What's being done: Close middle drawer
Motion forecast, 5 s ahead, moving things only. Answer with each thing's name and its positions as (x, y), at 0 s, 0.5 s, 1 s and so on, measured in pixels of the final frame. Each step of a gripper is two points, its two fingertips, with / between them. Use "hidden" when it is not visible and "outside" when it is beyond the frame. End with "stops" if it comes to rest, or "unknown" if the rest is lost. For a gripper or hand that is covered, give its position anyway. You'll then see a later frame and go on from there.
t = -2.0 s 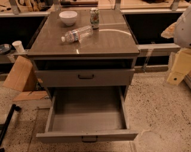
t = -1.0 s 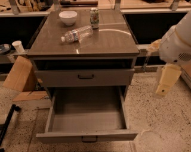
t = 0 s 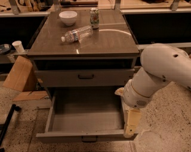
robot gripper: (115, 93)/(127, 136) (114, 98)/(126, 140) (113, 110)/(122, 142) (112, 124)/(118, 144) (111, 139)/(113, 145) (111, 142)/(113, 145) (111, 143)/(113, 146) (112, 144)/(114, 148) stops

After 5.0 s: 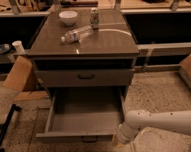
gray drawer with black handle: (88, 114) (88, 111) (88, 105) (88, 100) (88, 98) (88, 97) (88, 94) (88, 92) (88, 91) stops
robot gripper: (113, 144)/(115, 147) (111, 136)/(121, 151) (109, 124)/(122, 151) (109, 119)/(117, 140) (110, 118)/(113, 130) (111, 119)/(112, 121) (111, 115)/(112, 117) (110, 112)/(112, 114) (111, 111)/(112, 113) (110, 110)/(113, 115) (110, 108)/(113, 120)

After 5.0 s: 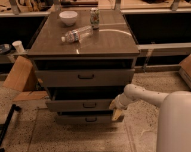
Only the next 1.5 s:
robot gripper: (110, 108)/(113, 120) (114, 102)/(114, 119) (114, 101)/(114, 117) (116, 101)/(117, 119)

